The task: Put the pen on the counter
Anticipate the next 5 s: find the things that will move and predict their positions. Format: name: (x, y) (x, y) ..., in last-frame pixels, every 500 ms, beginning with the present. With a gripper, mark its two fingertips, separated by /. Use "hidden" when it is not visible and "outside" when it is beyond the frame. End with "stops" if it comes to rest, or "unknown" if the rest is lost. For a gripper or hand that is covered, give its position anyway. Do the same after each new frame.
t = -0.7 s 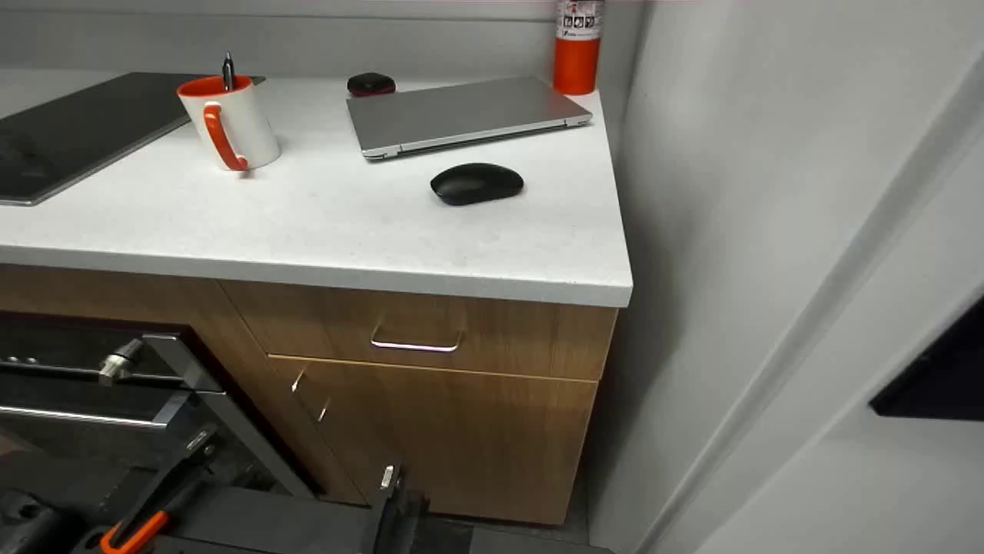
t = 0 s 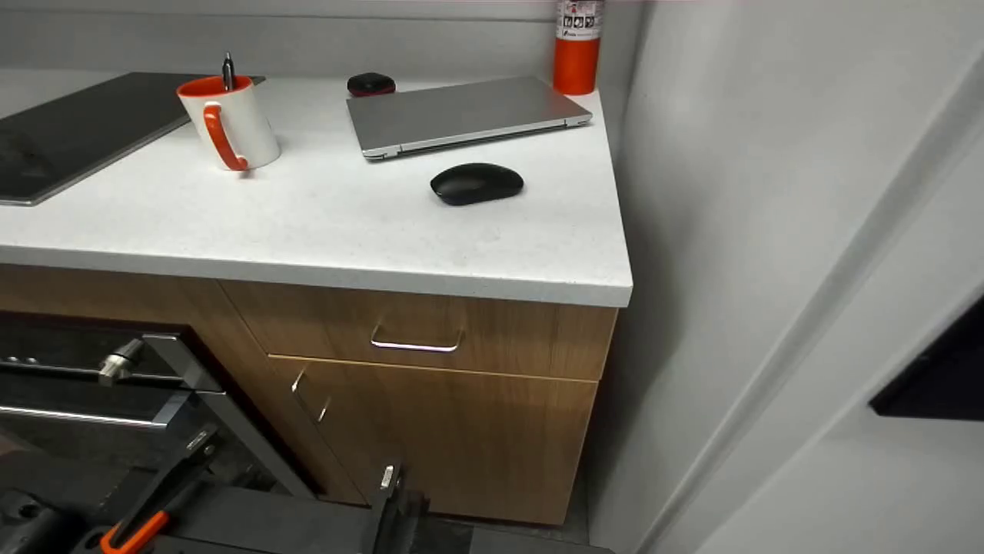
black robot gripper: outside outside outside (135, 0)/(224, 2) (144, 10)/(233, 16) (160, 23)/(246, 34) (160, 36)/(245, 46) (165, 49)/(240, 58) (179, 61)/(237, 70) (195, 72)/(234, 80) (217, 80)/(229, 80)

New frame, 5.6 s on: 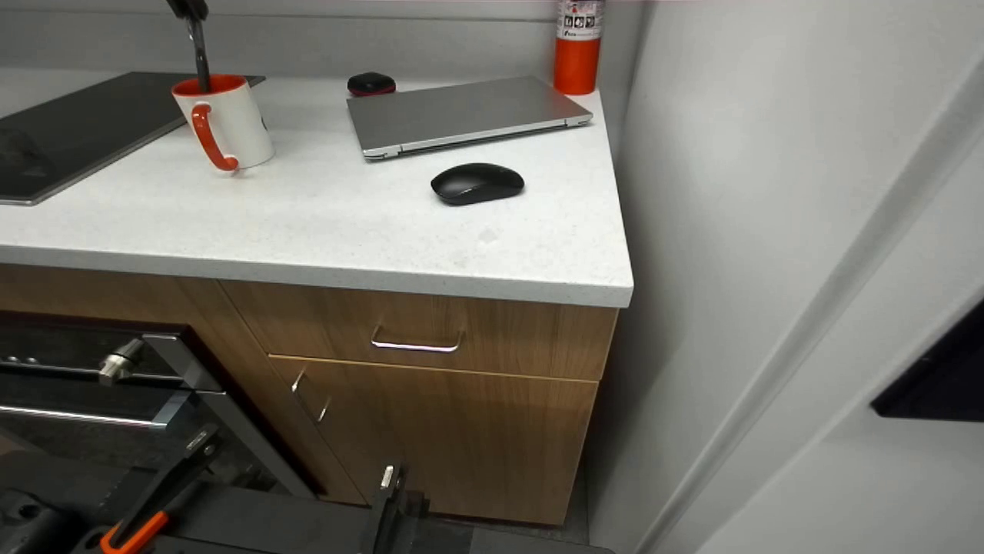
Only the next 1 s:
black pen: (201, 59) (227, 41) (311, 162)
black robot gripper: (186, 17)/(201, 18) outside (301, 128)/(317, 126)

